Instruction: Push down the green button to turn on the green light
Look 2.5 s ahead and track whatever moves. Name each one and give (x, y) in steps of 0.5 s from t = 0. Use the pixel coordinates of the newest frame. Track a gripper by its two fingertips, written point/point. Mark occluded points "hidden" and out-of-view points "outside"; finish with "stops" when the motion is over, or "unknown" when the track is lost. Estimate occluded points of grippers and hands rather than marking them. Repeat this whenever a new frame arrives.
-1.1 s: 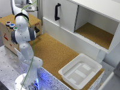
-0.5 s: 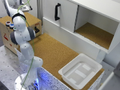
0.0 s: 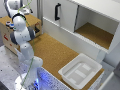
robot gripper: (19, 19)/(20, 20) (19, 22)/(20, 22) (18, 24)/(19, 24) (17, 26)/(19, 26) (16, 25)/(17, 25) (14, 25)/(15, 25)

